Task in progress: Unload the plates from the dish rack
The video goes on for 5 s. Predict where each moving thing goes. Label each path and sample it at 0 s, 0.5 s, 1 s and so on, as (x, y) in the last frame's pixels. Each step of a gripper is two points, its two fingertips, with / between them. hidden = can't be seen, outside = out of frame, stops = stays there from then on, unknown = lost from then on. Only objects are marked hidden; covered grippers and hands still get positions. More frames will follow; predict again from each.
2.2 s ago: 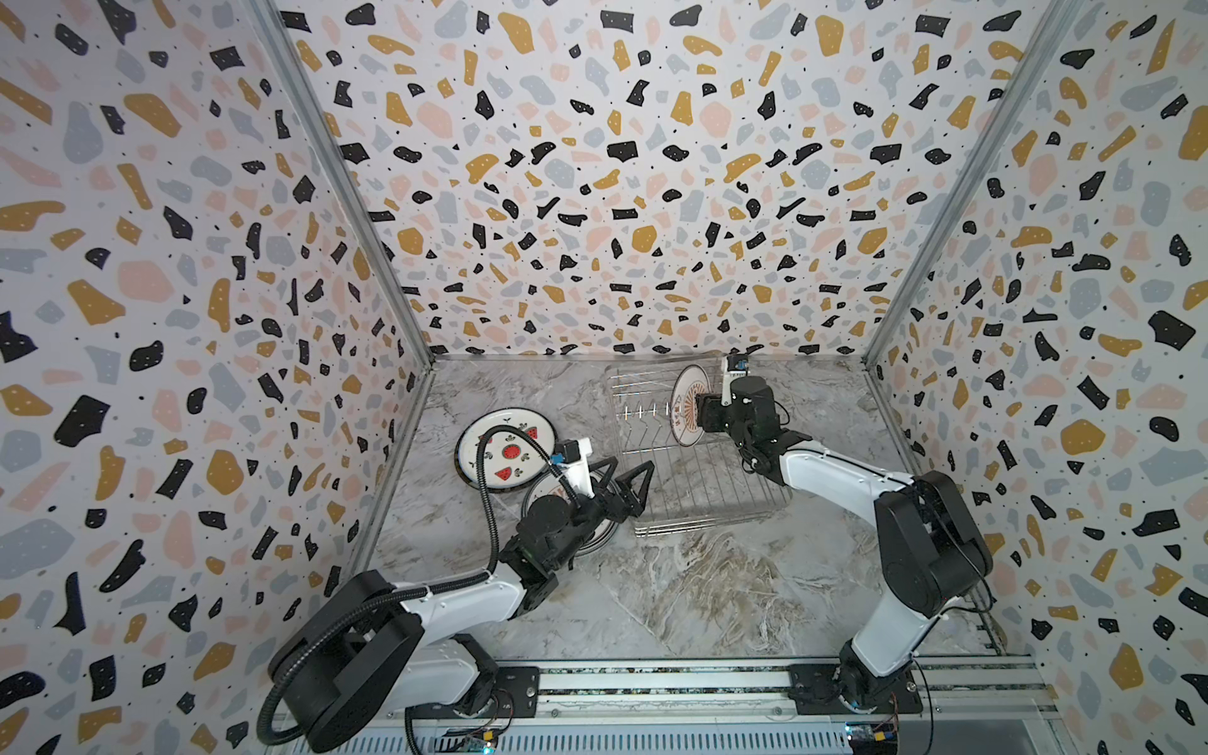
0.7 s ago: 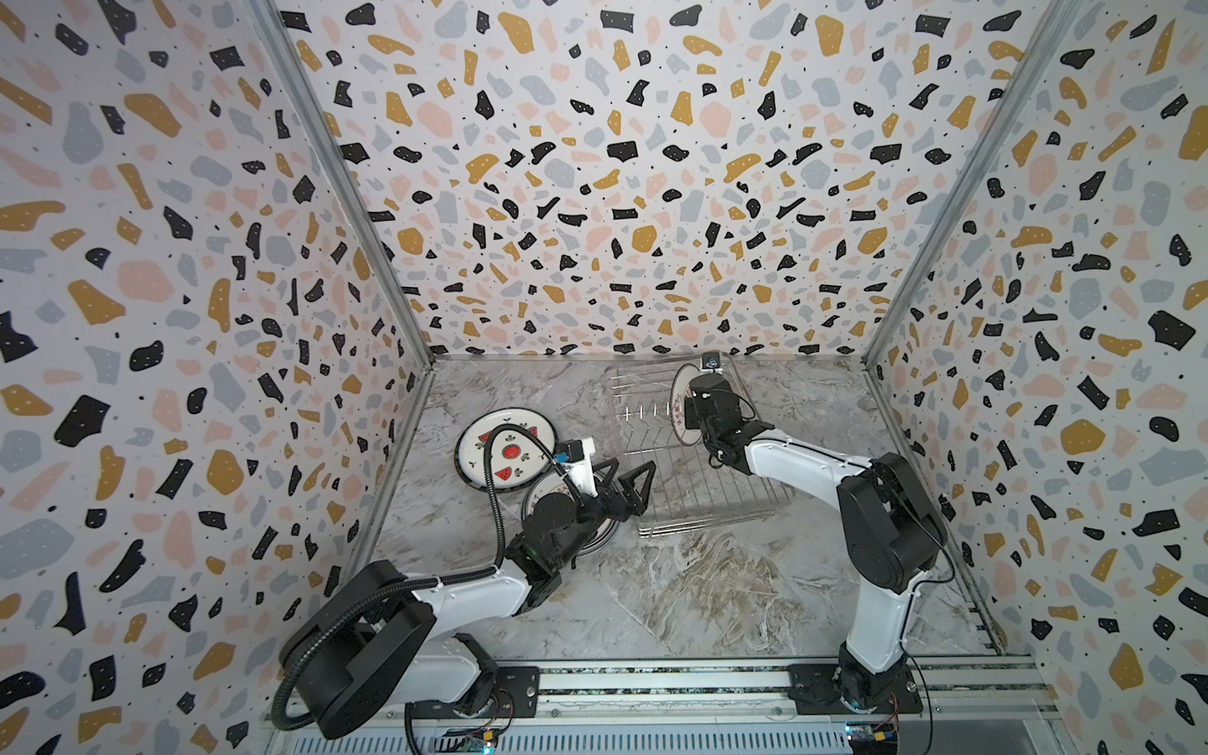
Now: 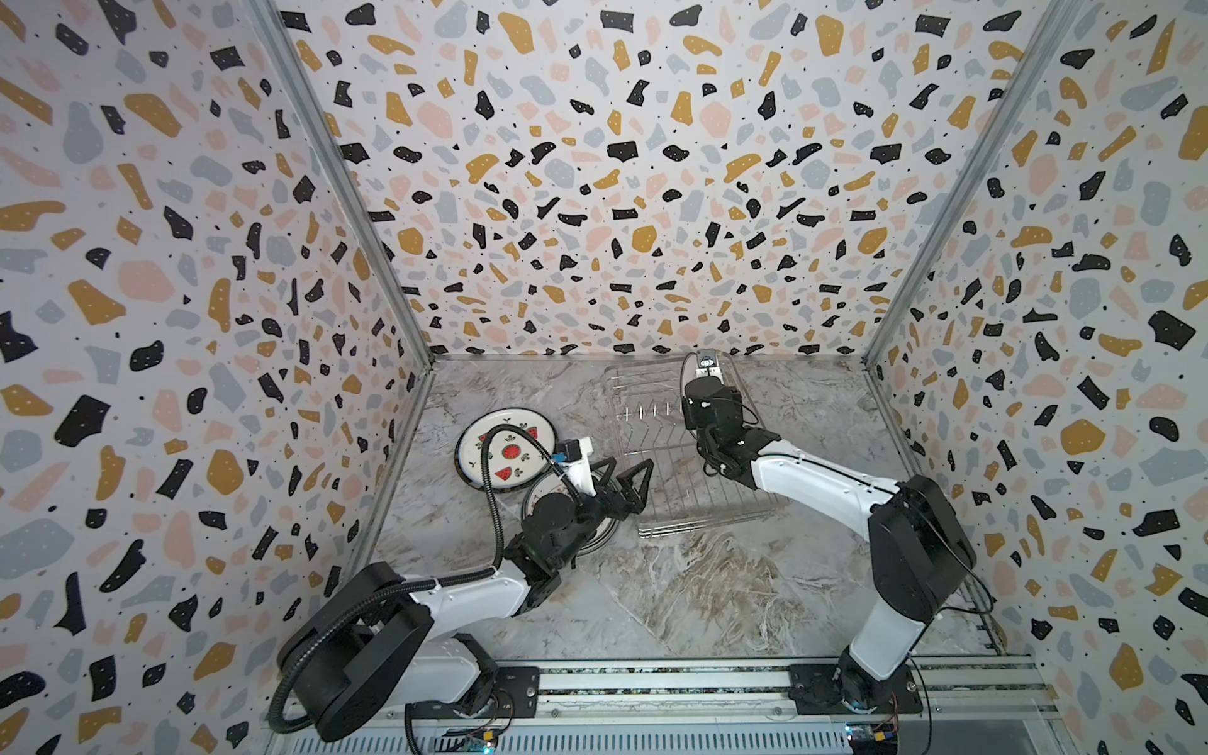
white plate with orange sunburst pattern: (695, 394) (702, 402) (708, 411) (713, 426) (702, 442) (684, 460) (666, 474) (666, 474) (665, 474) (662, 475) (650, 472)
robot's left gripper: (616, 459)/(652, 463) (616, 459)/(651, 462) (609, 458)/(644, 461) (603, 461)/(637, 465) (608, 468)/(641, 475) (620, 472)/(644, 481) (631, 478)/(638, 481) (634, 479)/(636, 479) (633, 478)/(637, 480) (636, 479)/(637, 480) (624, 479)/(625, 479)
robot's right gripper: (709, 386)/(712, 386) (723, 390)/(727, 390) (741, 402)/(744, 401) (744, 420)/(746, 420) (734, 430)/(736, 430) (715, 449)/(716, 448) (699, 460)/(700, 458) (698, 459)/(699, 458) (695, 458)/(696, 456) (692, 460)/(694, 457) (691, 462)/(705, 455)

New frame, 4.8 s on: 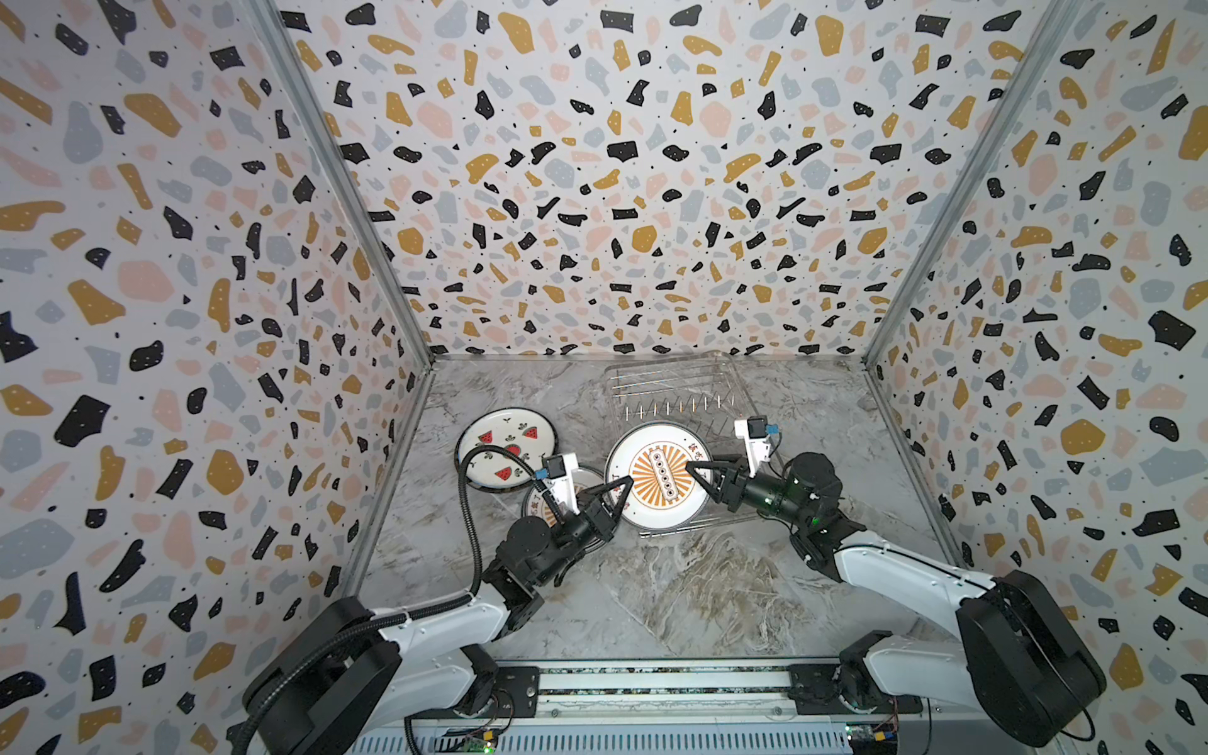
white plate with orange sunburst pattern: (659, 476) (638, 466) (593, 461) (581, 473) (571, 485) (568, 492) (565, 503) stops
robot's left gripper: (631, 480)/(632, 480) (608, 473)/(610, 473) (567, 472)/(569, 472) (546, 488)/(547, 487) (546, 499)/(547, 497) (544, 504)/(545, 502) (543, 521)/(544, 519) (539, 525)/(549, 506) (523, 524)/(537, 501) stops
robot's right gripper: (689, 464)/(696, 459) (696, 459)/(724, 446) (679, 480)/(713, 453) (631, 502)/(662, 466) (594, 516)/(623, 475) (578, 520)/(609, 479) (572, 523)/(604, 481) (573, 527)/(606, 485) (574, 526)/(608, 484) stops

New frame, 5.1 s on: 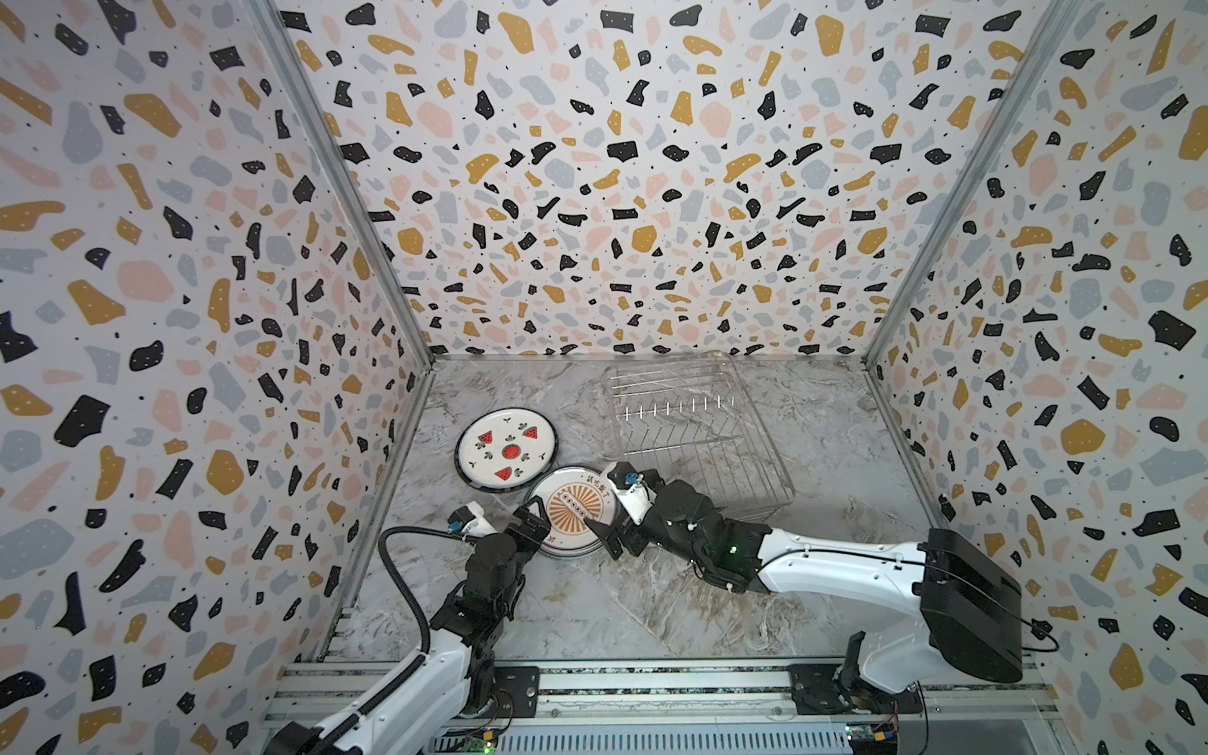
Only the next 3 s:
robot's left gripper: (514, 528)/(539, 499) (482, 480)/(514, 449) (424, 504)/(464, 469) (420, 504)/(458, 477) (428, 493)/(468, 469) (439, 487)/(489, 467) (447, 482)/(497, 466)
robot's right gripper: (586, 520)/(622, 479) (704, 416)/(755, 405) (824, 443)/(877, 457) (806, 465)/(856, 472) (796, 467)/(844, 470) stops

